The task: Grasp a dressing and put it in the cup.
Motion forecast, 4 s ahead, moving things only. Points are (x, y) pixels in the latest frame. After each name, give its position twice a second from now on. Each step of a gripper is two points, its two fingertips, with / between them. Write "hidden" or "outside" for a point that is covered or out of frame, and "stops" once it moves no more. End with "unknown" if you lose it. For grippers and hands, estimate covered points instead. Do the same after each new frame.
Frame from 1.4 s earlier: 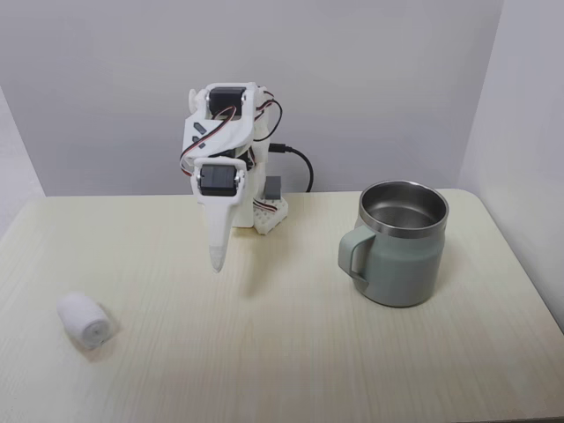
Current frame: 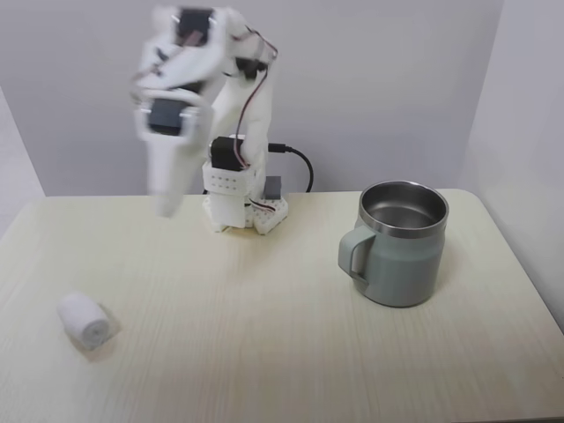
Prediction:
white gauze roll: (84, 320) (84, 320) (81, 322) (92, 315) (99, 241) (199, 182) (362, 134) (394, 168) (396, 199)
white robot gripper: (163, 217)/(170, 212) (19, 292)/(86, 260) (47, 350)/(100, 310) (80, 330)/(100, 308) (88, 255)/(107, 238) (201, 195)/(202, 182) (382, 144)/(354, 137) (412, 167)/(385, 173) (423, 182)/(382, 189)

